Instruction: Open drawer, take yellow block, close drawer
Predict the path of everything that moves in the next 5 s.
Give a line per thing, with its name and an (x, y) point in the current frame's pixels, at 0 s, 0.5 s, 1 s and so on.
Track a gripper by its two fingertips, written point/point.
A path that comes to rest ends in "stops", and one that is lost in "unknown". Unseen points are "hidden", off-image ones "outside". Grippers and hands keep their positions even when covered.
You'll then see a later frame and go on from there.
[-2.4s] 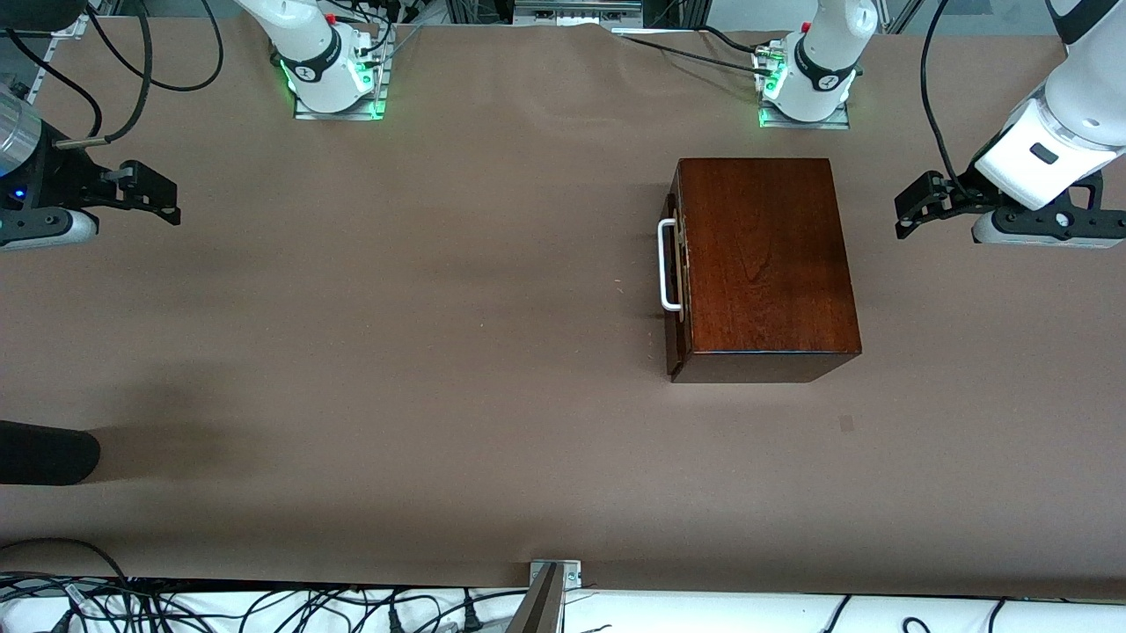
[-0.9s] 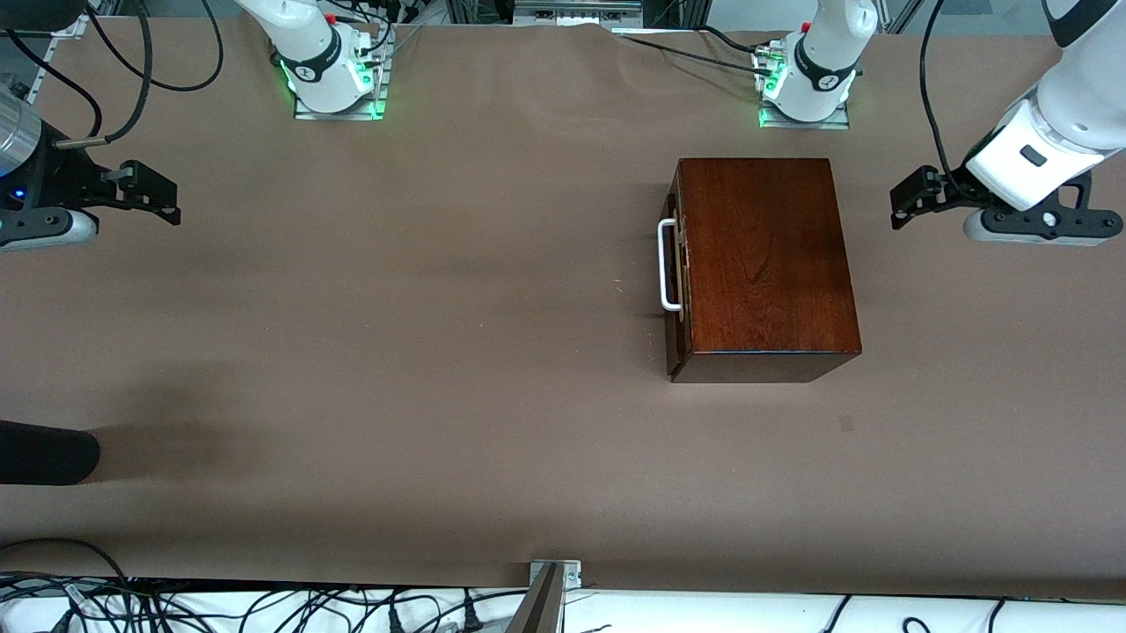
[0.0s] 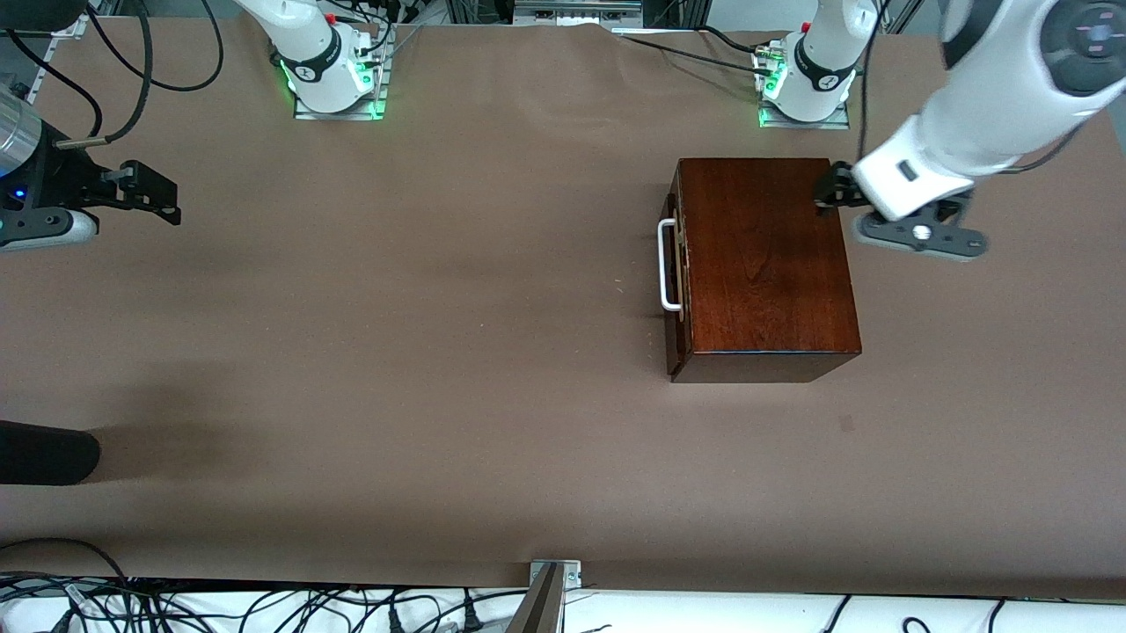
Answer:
wooden drawer with white handle: (746, 265) (746, 265) (746, 265) (746, 265) (746, 265) (746, 265) (744, 265) (725, 265) (705, 265) (688, 267) (677, 267)
yellow block: hidden hidden hidden hidden hidden hidden hidden hidden (658, 241) (646, 242) (634, 244)
robot's left gripper: (827, 208)/(895, 221) (686, 229)/(748, 238) (624, 256)/(680, 262) (615, 253)/(668, 258) (619, 243)/(669, 246) (618, 249)/(667, 251) (613, 253)/(661, 253) (594, 254)/(642, 254) (567, 255)/(615, 254) (552, 252)/(600, 253) (541, 253)/(589, 254)

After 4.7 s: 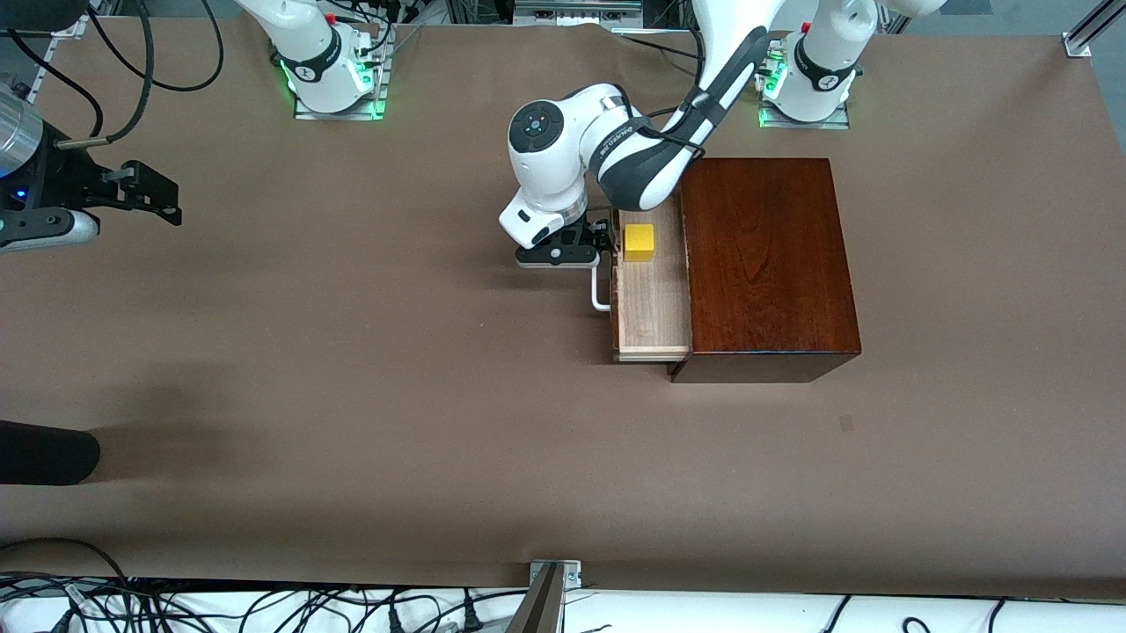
robot's left gripper: (547, 253)/(595, 253) (538, 252)/(587, 252) (612, 228)/(673, 226) (799, 255)/(870, 263) (907, 250)/(980, 257) (917, 240)/(986, 244) stops
robot's right gripper: (101, 227)/(176, 219) (101, 228)/(176, 219) (101, 228)/(176, 220) (104, 228)/(179, 220) (155, 240)/(228, 225) (320, 227)/(380, 195) (488, 187)/(526, 143) (579, 221)/(589, 169) (608, 241)/(608, 192) (628, 253)/(623, 208) (631, 261)/(626, 217)

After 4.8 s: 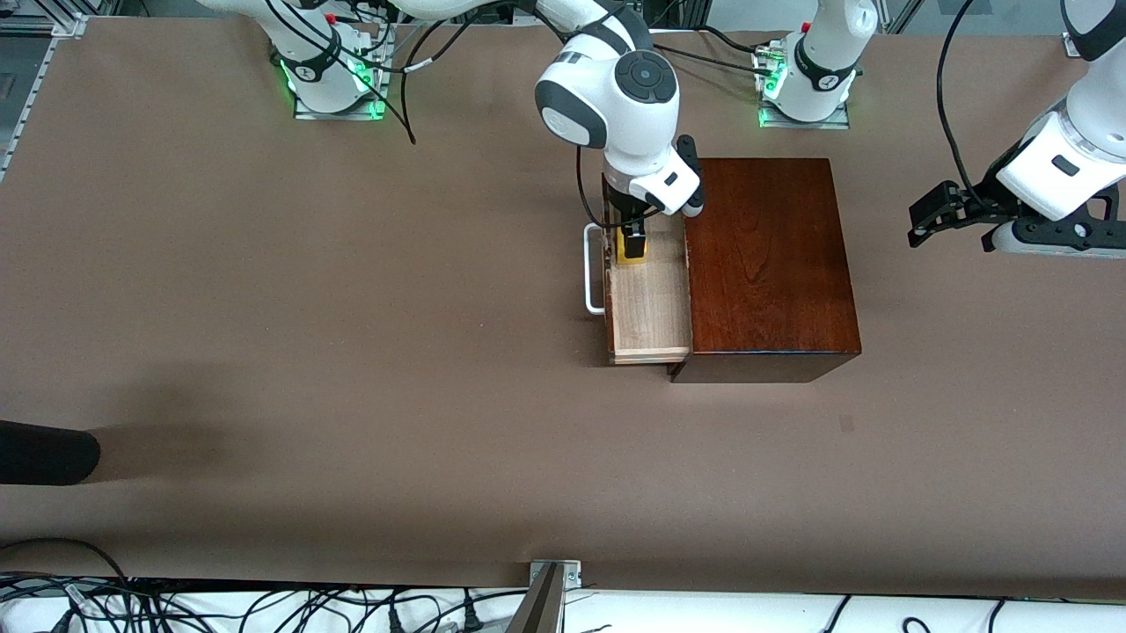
yellow block: (632, 244) (632, 244) (632, 244) (633, 239) (602, 237) (506, 266) (361, 309) (293, 308) (294, 301) (301, 299) (310, 301)
robot's left gripper: (914, 238)/(984, 243) (914, 238)/(984, 242) (914, 238)/(984, 242) (914, 237)/(983, 242) (912, 236)/(983, 242) (906, 232)/(976, 238) (867, 188)/(925, 222) (747, 174)/(779, 228) (620, 174)/(632, 230) (564, 214)/(563, 264) (571, 234)/(565, 279)
robot's right gripper: (631, 255)/(626, 210) (632, 264)/(626, 221) (633, 270)/(627, 230) (632, 266)/(630, 241) (620, 240)/(622, 211) (493, 296)/(510, 262) (330, 334)/(361, 305) (274, 313)/(306, 297) (276, 305)/(305, 298) (290, 301)/(317, 297) (300, 303)/(326, 300)

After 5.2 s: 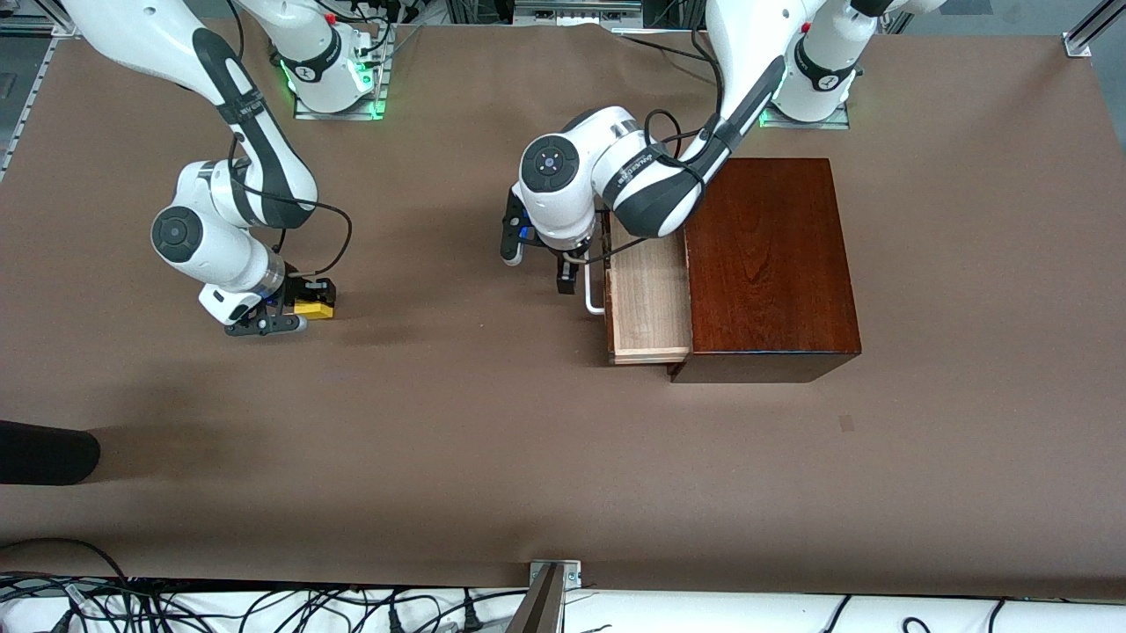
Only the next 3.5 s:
wooden drawer with white handle: (674, 267) (705, 265) (730, 265) (746, 265) stops
robot's left gripper: (577, 237)/(572, 283) (615, 238)/(611, 285) (638, 244)/(637, 292) (655, 253)/(657, 301) (655, 254)/(657, 303) (633, 239)/(642, 293) (740, 259)/(772, 314) (867, 265)/(930, 310)
robot's right gripper: (302, 306)/(328, 303) (307, 310)/(332, 307) (280, 316)/(322, 313) (218, 304)/(270, 300) (154, 255)/(218, 247) (136, 213)/(207, 200) stops

